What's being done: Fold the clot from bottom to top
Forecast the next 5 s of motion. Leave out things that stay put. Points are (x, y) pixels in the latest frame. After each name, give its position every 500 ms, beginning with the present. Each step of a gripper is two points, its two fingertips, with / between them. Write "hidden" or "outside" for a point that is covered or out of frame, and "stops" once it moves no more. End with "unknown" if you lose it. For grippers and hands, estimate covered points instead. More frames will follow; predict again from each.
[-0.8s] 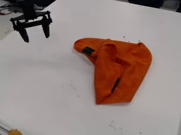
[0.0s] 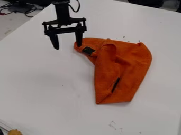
orange cloth: (117, 67) (117, 67) (117, 67) (117, 66) (119, 64) (122, 56) (121, 54) (120, 52) (120, 50) (120, 49) (120, 48)
black robot gripper: (57, 49)/(79, 47) (72, 71)/(95, 69) (87, 93)/(110, 92) (99, 101)/(115, 100) (109, 94)/(114, 94) (116, 61)/(122, 61) (122, 55)/(127, 55) (127, 49)/(132, 49) (126, 43)/(135, 42) (114, 30)/(131, 31) (107, 23)/(129, 24)

